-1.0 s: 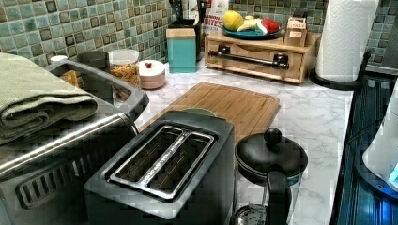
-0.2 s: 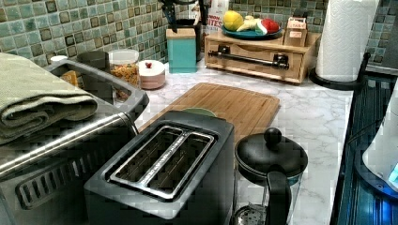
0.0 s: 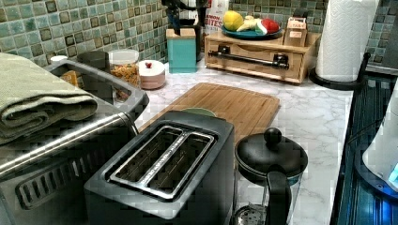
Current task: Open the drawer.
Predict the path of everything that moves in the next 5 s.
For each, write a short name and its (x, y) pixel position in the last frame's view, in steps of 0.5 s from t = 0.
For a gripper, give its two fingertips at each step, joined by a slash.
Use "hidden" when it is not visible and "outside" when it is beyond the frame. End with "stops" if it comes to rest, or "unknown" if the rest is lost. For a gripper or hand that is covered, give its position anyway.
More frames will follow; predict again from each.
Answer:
wooden drawer with black handle: (260, 54) (260, 54) (260, 54) (260, 54) (260, 54) (260, 54) (260, 54) (260, 54) (260, 54) (253, 59) (244, 67)
black robot gripper: (178, 35)/(202, 30) (199, 43)/(214, 36) (215, 46)/(228, 38) (226, 51)/(238, 42) (232, 58)/(242, 48) (234, 68)/(243, 57) (236, 76)/(244, 64) (237, 82)/(245, 69) (236, 81)/(244, 69) (224, 90)/(234, 77) (211, 101)/(222, 87)

